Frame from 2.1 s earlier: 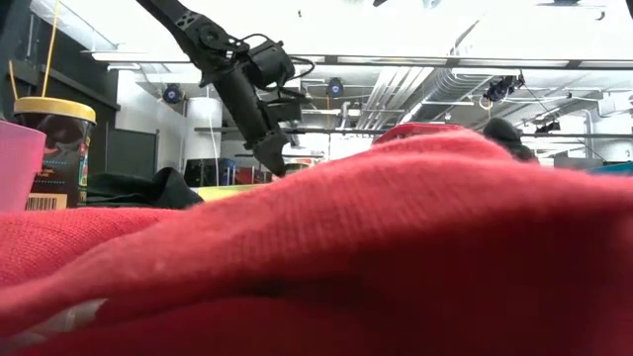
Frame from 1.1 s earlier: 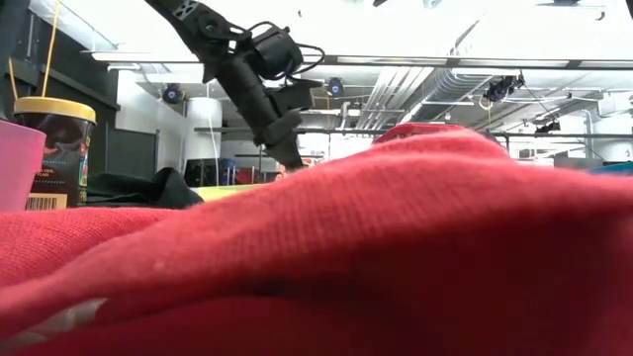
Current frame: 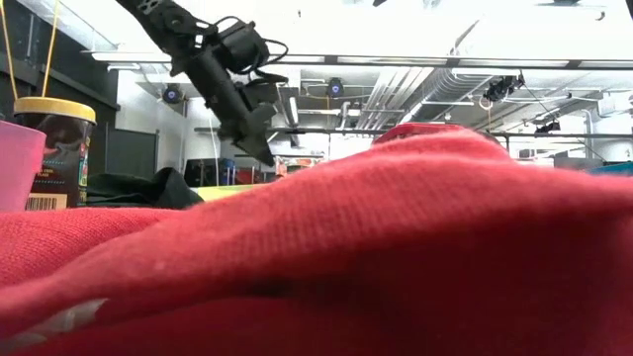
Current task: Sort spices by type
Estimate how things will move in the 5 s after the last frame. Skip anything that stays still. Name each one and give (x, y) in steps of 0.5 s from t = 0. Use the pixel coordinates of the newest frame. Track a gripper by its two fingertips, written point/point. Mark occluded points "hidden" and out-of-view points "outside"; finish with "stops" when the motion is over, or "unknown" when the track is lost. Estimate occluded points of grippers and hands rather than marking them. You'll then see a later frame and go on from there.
robot's left gripper: (272, 164)/(272, 164) (283, 183)/(283, 183) (296, 176)/(296, 176) (239, 92)/(239, 92) outside (88, 28)/outside (114, 101)/(3, 88) (118, 146)/(14, 140) (115, 115)/(17, 101) (67, 58)/(29, 42) (84, 98)/(84, 98)
robot's right gripper: outside/(374, 4) outside/(373, 4) outside/(369, 2) outside outside outside outside outside outside stops

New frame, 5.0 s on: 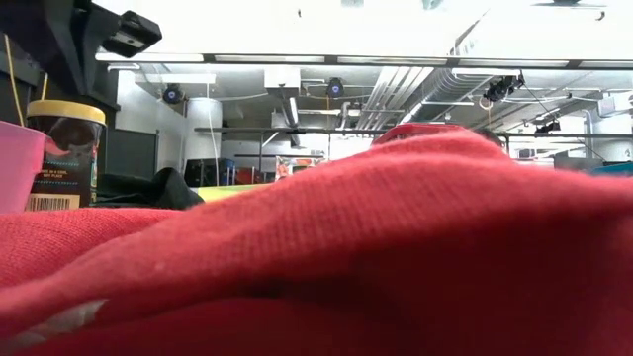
brown jar with yellow lid: (63, 162) (63, 162) (99, 162) (198, 163) (299, 163) (332, 164) stops
robot's left gripper: (84, 98)/(84, 98) (70, 105)/(70, 105) (96, 113)/(96, 113) (193, 120)/(193, 120) (313, 135)/(313, 135) (316, 94)/(316, 94) (216, 47)/(216, 47) (206, 23)/(206, 23) (207, 20)/(207, 20) (207, 12)/(207, 12) outside
robot's right gripper: outside outside outside outside outside outside (338, 11)/(358, 37) (306, 81)/(333, 105) (308, 89)/(332, 112) (298, 92)/(331, 116) (304, 140)/(331, 154)

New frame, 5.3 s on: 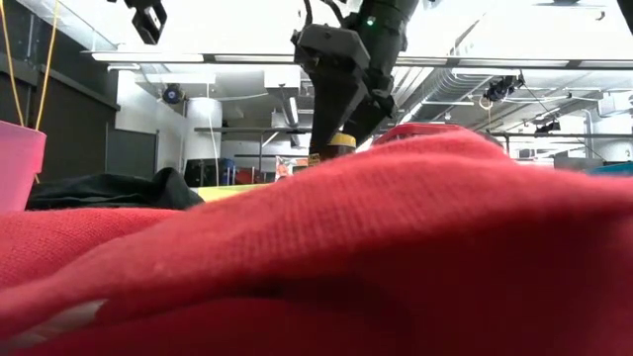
brown jar with yellow lid: (332, 164) (332, 164) (344, 163) (447, 55) hidden hidden hidden hidden hidden hidden hidden
robot's left gripper: outside outside outside outside (220, 7)/(220, 7) stops
robot's right gripper: (317, 151)/(341, 161) (311, 178)/(336, 185) (327, 187)/(343, 189) (434, 26)/(440, 46) outside outside outside outside outside outside outside

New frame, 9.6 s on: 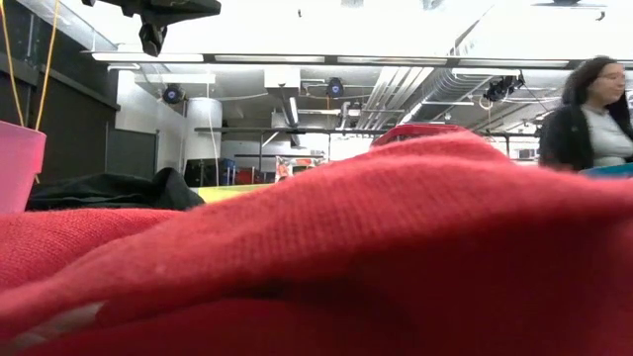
clear spice container with red lid: (425, 158) (425, 158) (425, 158) (425, 158) (425, 158) (425, 158) (425, 158) (425, 158) (435, 160) (447, 162) (456, 163)
robot's left gripper: (222, 8)/(222, 8) (222, 8)/(222, 8) (222, 7)/(222, 7) (222, 7)/(222, 7) (222, 9)/(222, 9) outside (368, 27)/(343, 11) (450, 61)/(387, 79) (451, 143)/(393, 167) (481, 121)/(427, 147) (481, 151)/(436, 175)

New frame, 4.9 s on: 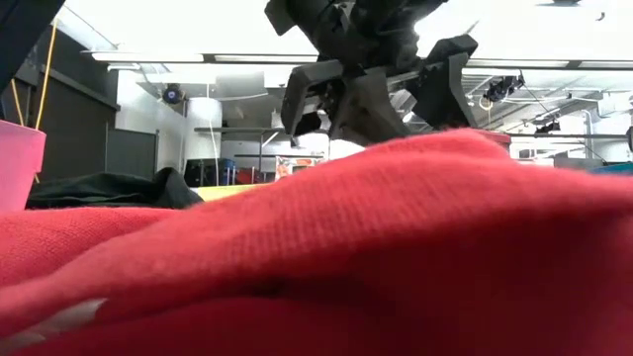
clear spice container with red lid: (456, 163) (456, 163) (456, 163) (443, 148) (320, 96) (134, 28) hidden hidden hidden hidden hidden
robot's left gripper: (481, 151)/(434, 176) (479, 150)/(433, 167) (484, 156)/(440, 174) (480, 192)/(448, 203) (348, 114)/(327, 98) outside outside outside outside outside outside

